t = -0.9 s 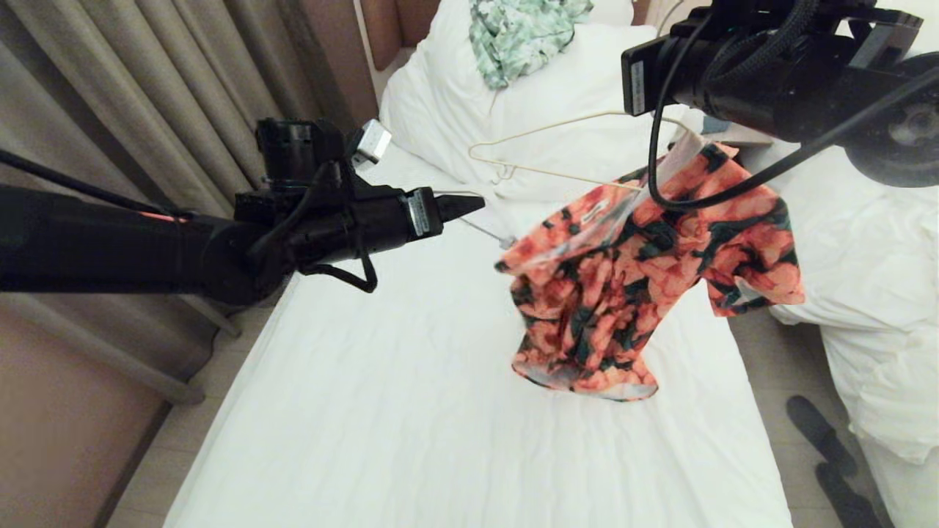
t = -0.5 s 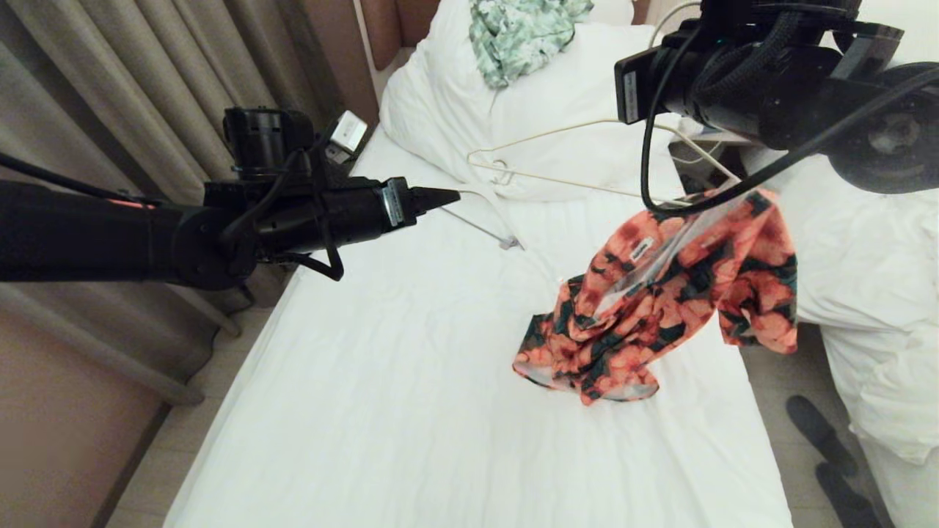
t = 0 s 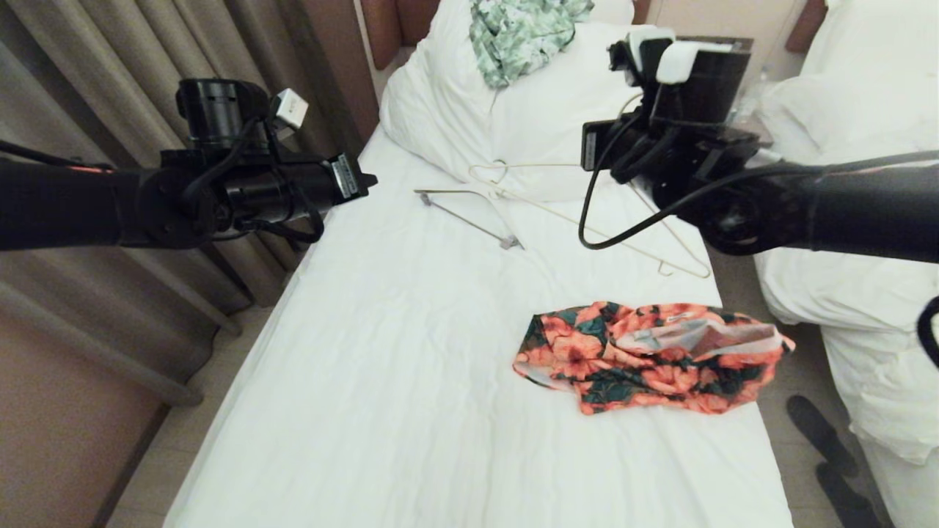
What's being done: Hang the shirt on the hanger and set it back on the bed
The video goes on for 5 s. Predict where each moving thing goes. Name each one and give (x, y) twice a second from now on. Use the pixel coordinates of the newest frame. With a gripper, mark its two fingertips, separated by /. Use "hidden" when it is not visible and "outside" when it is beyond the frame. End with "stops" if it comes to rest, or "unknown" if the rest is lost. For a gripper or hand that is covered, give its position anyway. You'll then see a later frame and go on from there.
cream wire hanger: (602, 204) (641, 325) (683, 420) (694, 444) stops
robot's left gripper: (375, 182)/(376, 181) (360, 180)/(361, 180) (360, 190)/(361, 189) (360, 187)/(361, 186) (337, 226)/(338, 226) (237, 251)/(239, 251) (34, 260)/(36, 259) outside outside outside outside
robot's right gripper: (594, 118)/(597, 117) (613, 245)/(616, 245) (656, 321)/(676, 319) (646, 337)/(692, 336) (675, 364)/(676, 364) (731, 380)/(732, 380) outside outside outside outside outside

